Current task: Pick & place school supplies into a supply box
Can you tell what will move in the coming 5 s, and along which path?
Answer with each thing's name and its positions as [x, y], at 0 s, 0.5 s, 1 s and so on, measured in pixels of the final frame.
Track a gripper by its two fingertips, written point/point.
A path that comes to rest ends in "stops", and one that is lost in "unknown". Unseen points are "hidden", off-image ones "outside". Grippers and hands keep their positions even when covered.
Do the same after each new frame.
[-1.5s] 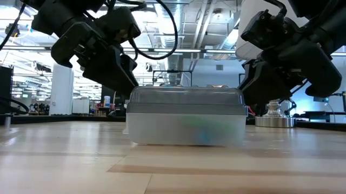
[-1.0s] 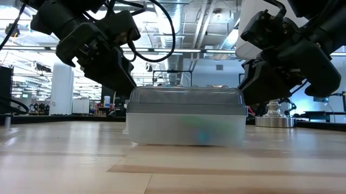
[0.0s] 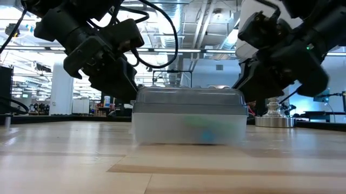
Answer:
translucent supply box with gray lid: [190, 116] [186, 116] [183, 116] [181, 116] [184, 116] stops
robot's left gripper: [149, 107]/[147, 108] [149, 110]/[148, 111] [148, 106]/[147, 107] [147, 99]/[146, 99] [146, 106]/[144, 106] [147, 106]/[145, 107] [143, 109]/[141, 110] [131, 105]/[130, 108] [122, 27]/[121, 29] [97, 20]/[97, 18] [86, 5]/[82, 0]
robot's right gripper: [223, 104]/[221, 102] [220, 105]/[219, 103] [220, 105]/[219, 103] [220, 103]/[218, 101] [220, 103]/[219, 101] [220, 104]/[219, 102] [220, 105]/[219, 103] [233, 106]/[231, 103] [250, 16]/[250, 14] [254, 22]/[252, 23] [271, 16]/[266, 18]

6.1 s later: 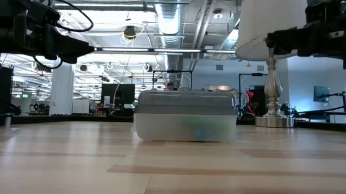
robot's left gripper: [93, 49]/[89, 47] [93, 51]/[89, 49] [93, 51]/[89, 49] [93, 55]/[88, 54] [91, 52]/[85, 49] [88, 49]/[82, 46] [92, 55]/[87, 52] stops
robot's right gripper: [273, 36]/[268, 37] [282, 29]/[276, 31] [285, 29]/[279, 31] [274, 47]/[270, 48] stops

